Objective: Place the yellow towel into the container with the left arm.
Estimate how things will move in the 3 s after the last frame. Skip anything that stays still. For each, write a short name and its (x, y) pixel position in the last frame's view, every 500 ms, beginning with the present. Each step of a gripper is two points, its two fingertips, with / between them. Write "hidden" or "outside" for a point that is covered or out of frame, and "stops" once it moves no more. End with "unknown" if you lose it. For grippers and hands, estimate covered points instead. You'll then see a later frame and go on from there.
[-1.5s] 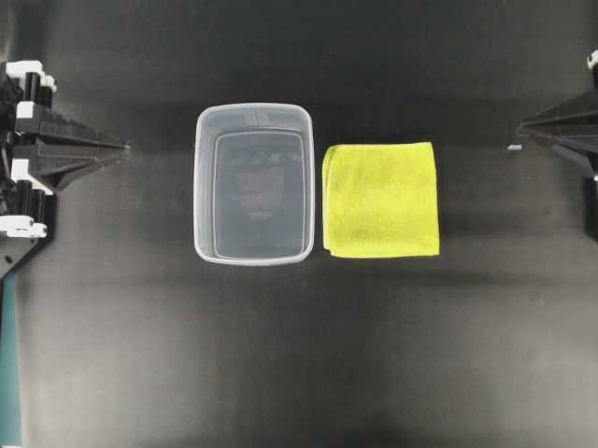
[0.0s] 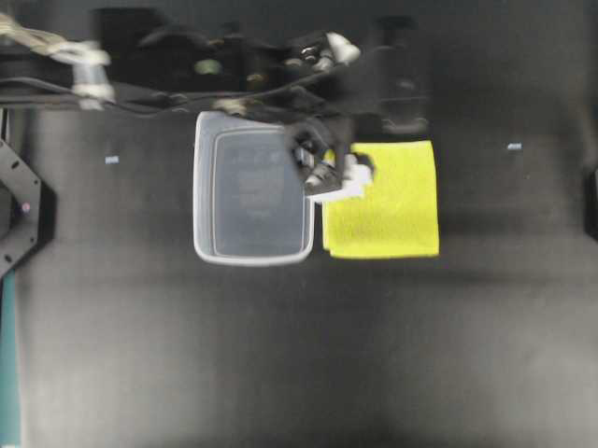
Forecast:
yellow towel: (381, 200) (381, 200) (381, 200) (393, 194) (317, 164) (281, 166) (254, 174)
left gripper: (351, 168)/(349, 95) (364, 206)/(374, 137) (360, 209)/(369, 152) (374, 185)/(376, 175) (283, 155)/(285, 144) (247, 156)/(249, 146) (224, 163)/(226, 153)

